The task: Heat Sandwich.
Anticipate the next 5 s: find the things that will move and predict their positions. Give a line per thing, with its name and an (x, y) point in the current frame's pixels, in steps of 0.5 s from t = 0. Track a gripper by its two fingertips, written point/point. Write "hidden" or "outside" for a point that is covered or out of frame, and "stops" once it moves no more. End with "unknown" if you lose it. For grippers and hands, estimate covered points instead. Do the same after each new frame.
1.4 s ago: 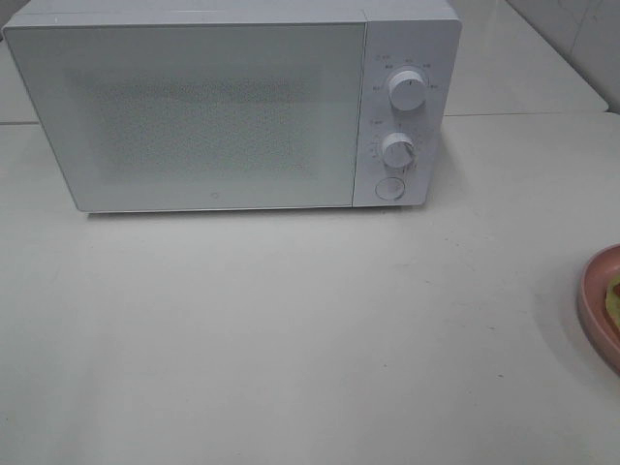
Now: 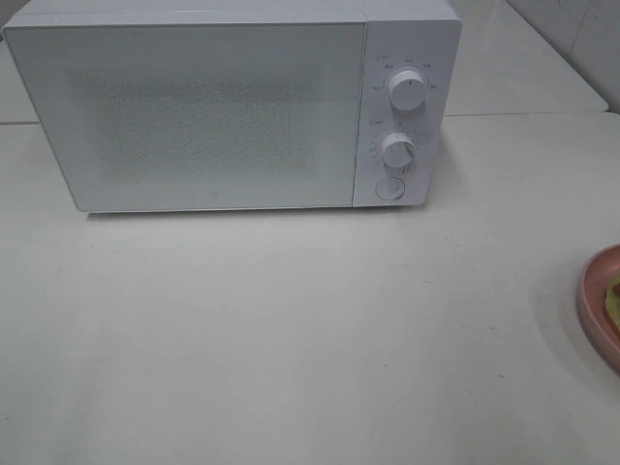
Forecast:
black robot gripper: outside outside (587, 136)/(593, 141) (536, 152)/(542, 158) (468, 179)/(474, 183) (428, 206)/(434, 208) (415, 215)/(421, 216) (418, 212)/(422, 216) (425, 211)/(426, 218) (424, 213)/(424, 221) (417, 211)/(417, 219)

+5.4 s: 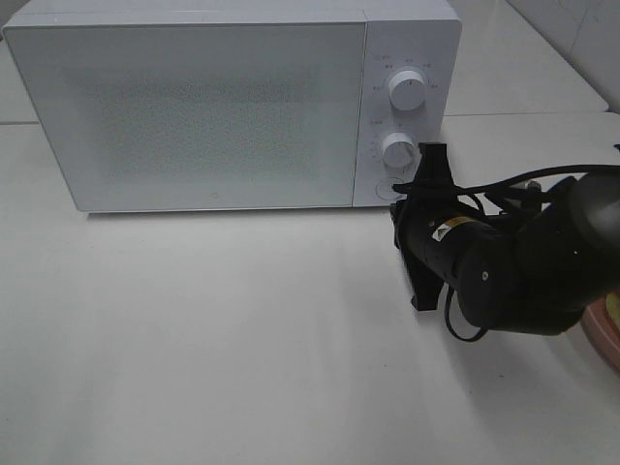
white microwave door: (197, 116) (197, 116) (197, 116) (197, 116) (195, 122) (178, 159) (135, 198) (107, 218) stops
black robot gripper: (406, 200)/(406, 206) (396, 189)/(396, 195) (395, 188)/(395, 194) (393, 187)/(393, 193) (392, 185)/(392, 190) (388, 183)/(388, 189) (390, 182)/(390, 188) (391, 183)/(391, 189) (391, 205)/(393, 212) (412, 245)/(417, 252) (460, 290)/(466, 293)

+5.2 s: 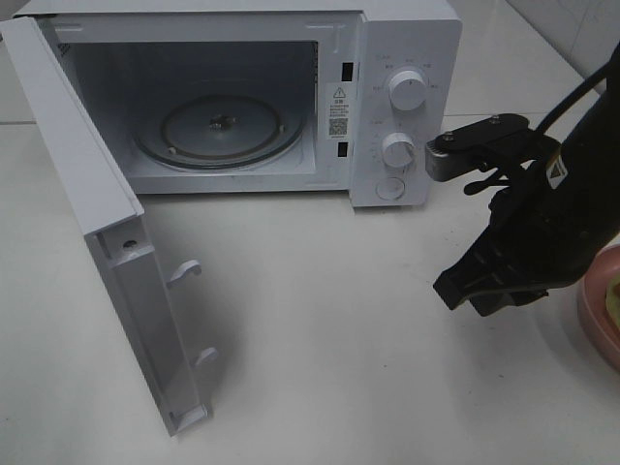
black robot gripper: (479, 308)/(486, 310) (497, 340)/(521, 325) (535, 347)/(571, 320) (552, 354)/(597, 319) (545, 373)/(601, 331) (556, 372)/(602, 335) (569, 370)/(604, 338) (596, 363)/(611, 344) (609, 356)/(617, 344) (611, 350)/(618, 338) (608, 336)/(616, 324)

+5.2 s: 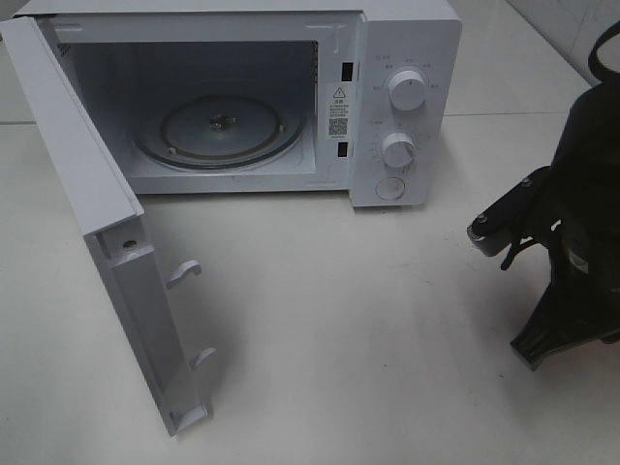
pink plate with sandwich: hidden hidden (599, 231) (555, 234) (501, 238) (422, 238) (383, 232) (355, 226) (369, 230) (365, 225) (338, 225)
black robot gripper: (606, 329)/(615, 316) (594, 308)/(599, 291) (582, 287)/(583, 266) (548, 287)/(548, 265) (508, 292)/(508, 270) (454, 289)/(455, 269) (433, 282)/(433, 262) (420, 273)/(420, 254) (458, 264)/(455, 246) (457, 255)/(454, 237) (429, 251)/(427, 234)

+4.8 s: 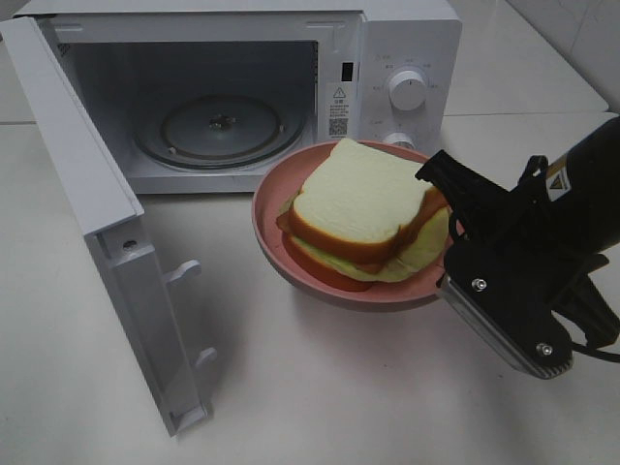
pink plate with sandwich: (360, 223) (305, 229) (257, 205) (229, 178) (201, 151) (195, 138) (194, 128) (193, 117) (194, 115) (198, 122) (200, 125)
black robot gripper: (452, 251)/(450, 233) (394, 251)/(391, 234) (336, 225)/(333, 209) (299, 195)/(297, 180) (262, 166)/(260, 151) (247, 151)/(245, 137) (239, 141)/(237, 128) (231, 132)/(229, 119) (226, 131)/(224, 118) (224, 143)/(223, 128) (224, 151)/(223, 123)

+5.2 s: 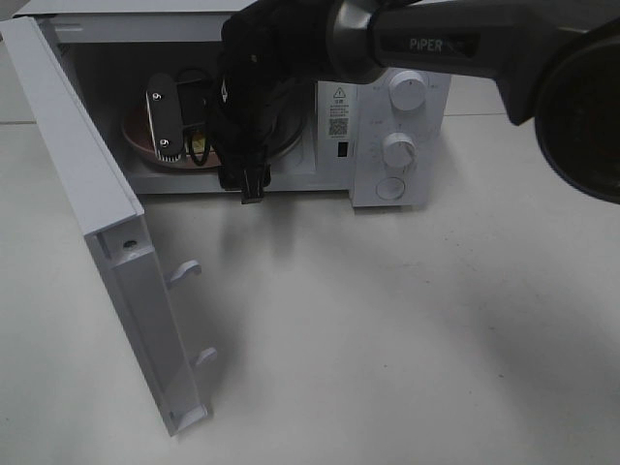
black robot gripper: (225, 153)/(224, 118) (251, 157)/(249, 111) (298, 168)/(298, 115) (366, 189)/(372, 129) (422, 200)/(437, 145) (496, 222)/(525, 171) outside outside outside outside outside

